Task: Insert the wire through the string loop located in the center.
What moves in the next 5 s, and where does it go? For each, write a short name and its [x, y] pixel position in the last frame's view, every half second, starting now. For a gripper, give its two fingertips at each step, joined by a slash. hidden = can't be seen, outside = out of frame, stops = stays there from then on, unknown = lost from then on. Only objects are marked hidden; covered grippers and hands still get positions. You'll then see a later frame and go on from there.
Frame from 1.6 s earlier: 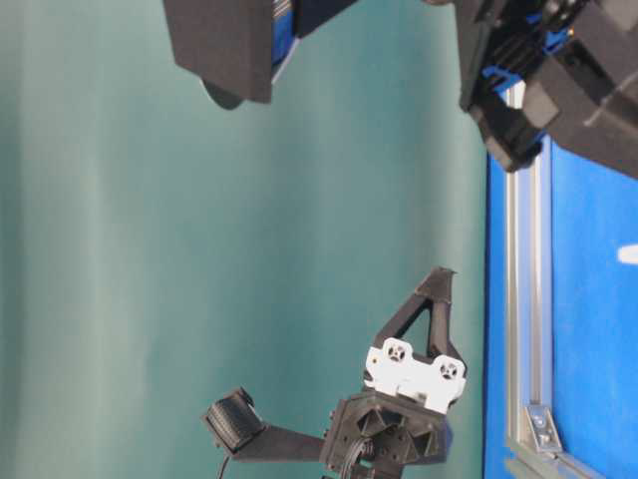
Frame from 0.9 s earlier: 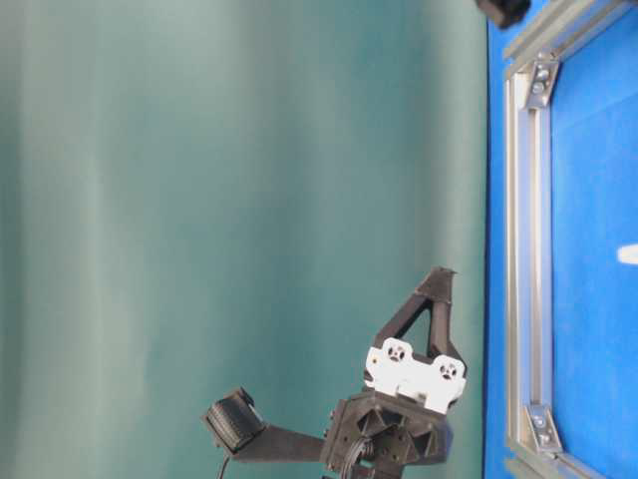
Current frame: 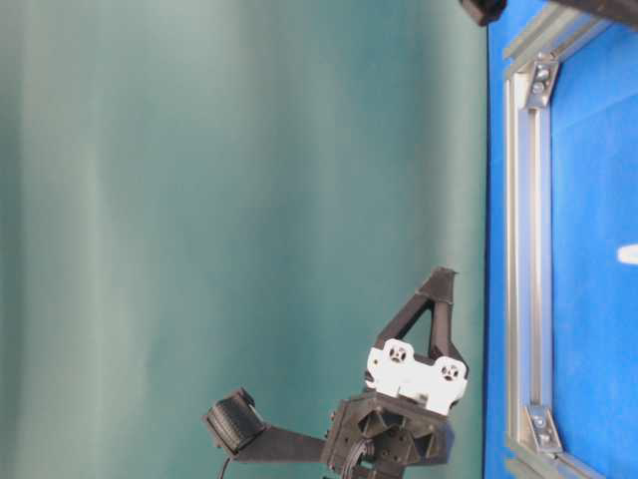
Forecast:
left gripper: [447, 269]/[452, 270] [448, 269]/[453, 270] [448, 269]/[453, 270] [448, 269]/[453, 270] [448, 269]/[453, 270] [448, 269]/[453, 270] [448, 269]/[453, 270] [448, 269]/[453, 270] [448, 269]/[453, 270] [477, 277]/[483, 279] [523, 293]/[531, 296]

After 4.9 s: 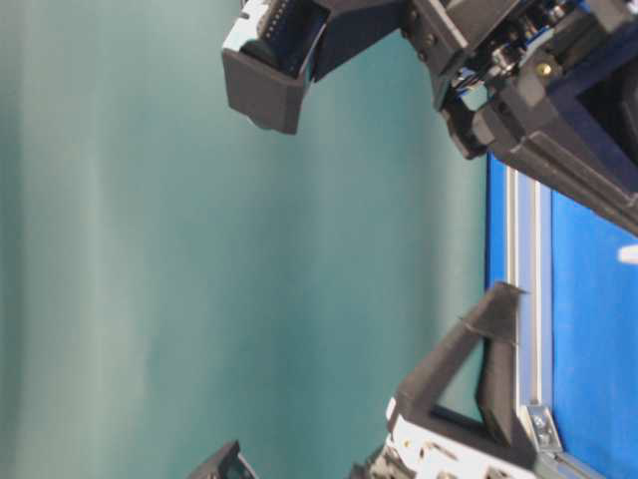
left gripper: [506, 285]/[513, 287] [571, 315]/[580, 319] [572, 315]/[581, 319] [574, 315]/[604, 331] [575, 315]/[628, 342] [631, 318]/[636, 346] [636, 317]/[636, 345] [636, 317]/[636, 345] [636, 317]/[636, 345] [636, 317]/[636, 345] outside

